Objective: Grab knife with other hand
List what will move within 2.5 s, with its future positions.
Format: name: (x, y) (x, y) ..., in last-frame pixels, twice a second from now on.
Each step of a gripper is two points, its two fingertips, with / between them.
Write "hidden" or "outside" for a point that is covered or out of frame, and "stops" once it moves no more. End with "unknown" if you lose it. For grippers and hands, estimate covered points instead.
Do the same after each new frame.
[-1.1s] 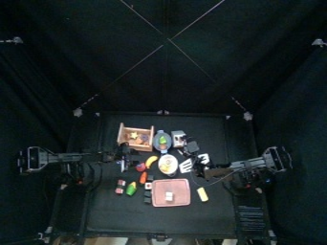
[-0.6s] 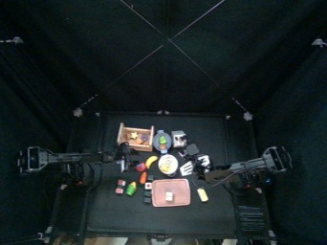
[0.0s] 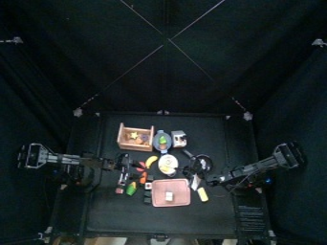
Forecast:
small toy knife: (173, 168) (166, 174) (165, 175) (165, 176) (163, 179) (165, 181)
robot's left gripper: (145, 169)/(142, 180) (149, 170)/(146, 181) (160, 170)/(158, 181) (159, 175)/(158, 180) (159, 180)/(158, 184) (160, 188)/(158, 193)
robot's right gripper: (180, 174)/(182, 170) (177, 178)/(178, 173) (177, 178)/(178, 174) (177, 179)/(178, 175) (177, 179)/(178, 175) (177, 187)/(178, 183)

